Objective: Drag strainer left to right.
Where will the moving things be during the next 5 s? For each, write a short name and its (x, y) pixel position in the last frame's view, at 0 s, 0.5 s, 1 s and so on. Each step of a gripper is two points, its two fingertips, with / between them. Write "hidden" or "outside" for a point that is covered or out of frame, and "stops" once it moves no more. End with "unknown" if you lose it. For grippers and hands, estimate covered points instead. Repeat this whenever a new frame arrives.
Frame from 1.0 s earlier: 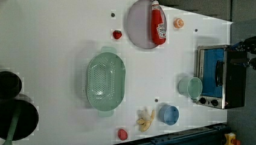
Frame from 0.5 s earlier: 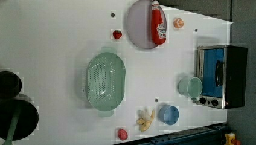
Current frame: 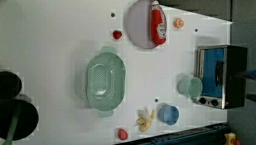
green oval strainer: (105, 81) (105, 81) (105, 81) (106, 81) (109, 82) (116, 80) (128, 78) (144, 78) (156, 78) (164, 78) (171, 77)
black robot gripper: (233, 75)/(244, 100) (173, 76)/(183, 100) (113, 78)/(122, 100) (106, 72)/(110, 92) (111, 71)/(114, 91) (120, 70)/(123, 88) (135, 66)/(136, 84) (148, 70)/(148, 86) (157, 71)/(158, 87) (165, 71)/(166, 87) (173, 71)/(173, 86)

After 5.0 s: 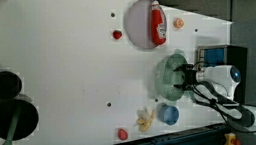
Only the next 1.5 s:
black robot gripper: (173, 70)/(174, 86) (173, 74)/(180, 89) (220, 61)/(226, 79) outside

